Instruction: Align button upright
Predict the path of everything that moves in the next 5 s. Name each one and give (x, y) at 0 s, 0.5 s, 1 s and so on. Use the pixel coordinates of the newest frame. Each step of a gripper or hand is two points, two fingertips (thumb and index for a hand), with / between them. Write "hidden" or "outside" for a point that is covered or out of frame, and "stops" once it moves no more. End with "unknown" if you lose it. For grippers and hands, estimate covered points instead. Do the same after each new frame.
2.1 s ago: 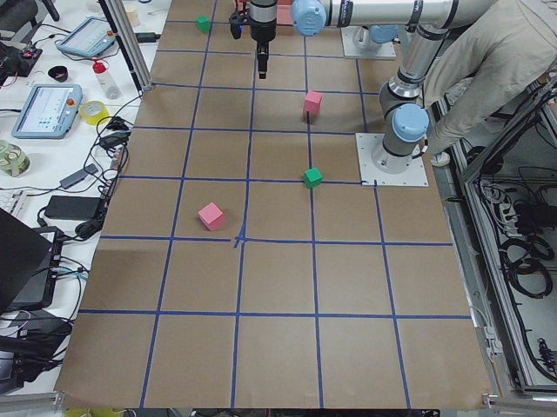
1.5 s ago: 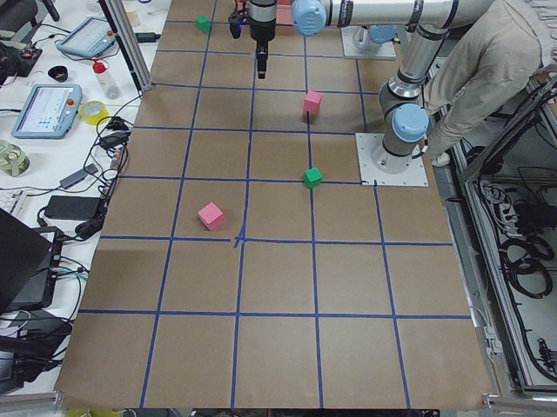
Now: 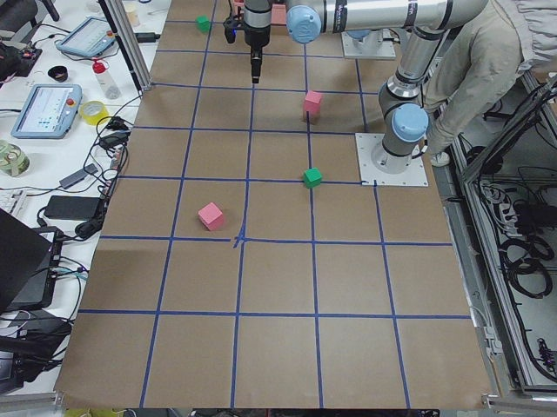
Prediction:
hand on the left: outside outside outside outside outside (555, 57)/(555, 63) (555, 57)/(555, 63) (555, 57)/(555, 63) (553, 58)/(554, 64) (505, 48)/(500, 52) (464, 92)/(461, 98)
hand on the right: outside outside outside outside outside outside outside outside outside (507, 8)/(509, 16) (481, 81)/(483, 86)
robot's right gripper: outside (264, 4)/outside (265, 6)/outside (265, 7)/outside (266, 12)/(266, 2) (266, 13)/(266, 5) (266, 10)/(266, 6) outside outside (243, 32)/(244, 27) (249, 74)/(250, 69)

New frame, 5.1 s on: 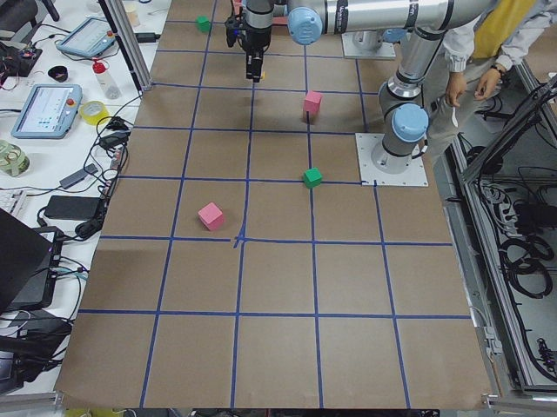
yellow-capped push button: (258, 76) (259, 82) (259, 86) stops
hand on the left: (458, 100)/(455, 106) (497, 159)/(493, 166) (522, 197)/(517, 204) outside outside outside outside outside outside outside outside
hand on the right: (476, 94)/(479, 99) (506, 156)/(506, 163) (525, 195)/(523, 205) outside outside outside outside outside outside outside outside
robot's left gripper: (257, 83)/(257, 65) (257, 83)/(257, 66) (256, 82)/(256, 64) (257, 82)/(257, 65) (257, 84)/(258, 66) (260, 83)/(259, 66) (268, 77)/(267, 61) (276, 82)/(275, 65) (277, 90)/(277, 75) (273, 94)/(274, 80) (267, 95)/(269, 80)
robot's right gripper: (250, 78)/(251, 73) (252, 89)/(252, 83) (254, 91)/(255, 85) (255, 89)/(255, 78) (256, 49)/(255, 37) outside outside outside stops

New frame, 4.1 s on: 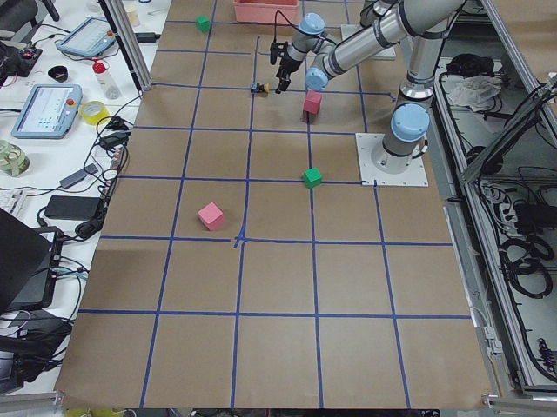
yellow-capped push button: (259, 88) (259, 88) (259, 88) (259, 88) (257, 83) (255, 79) (251, 80) hidden hidden hidden (269, 78)
robot's left gripper: (277, 93)/(277, 78) (271, 94)/(273, 79) (266, 95)/(269, 81) (264, 97)/(266, 83) (262, 94)/(263, 87) (259, 84)/(259, 78) (258, 81)/(255, 75) (257, 84)/(250, 80) (263, 78)/(256, 77) (269, 74)/(262, 74) (272, 75)/(265, 74)

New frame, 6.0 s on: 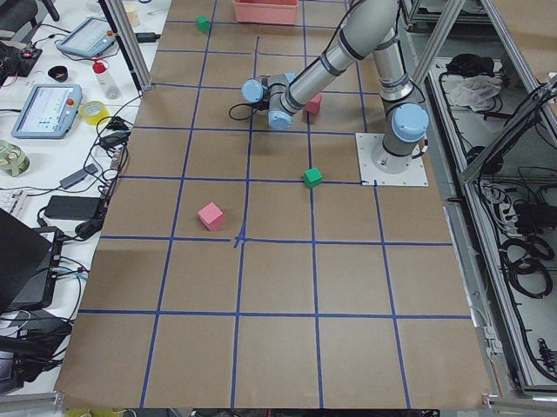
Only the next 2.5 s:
robot's left gripper: (277, 82)/(262, 81) (276, 91)/(257, 89) (258, 97)/(239, 90) (243, 88)/(232, 72) (241, 74)/(240, 54) (255, 73)/(257, 55)

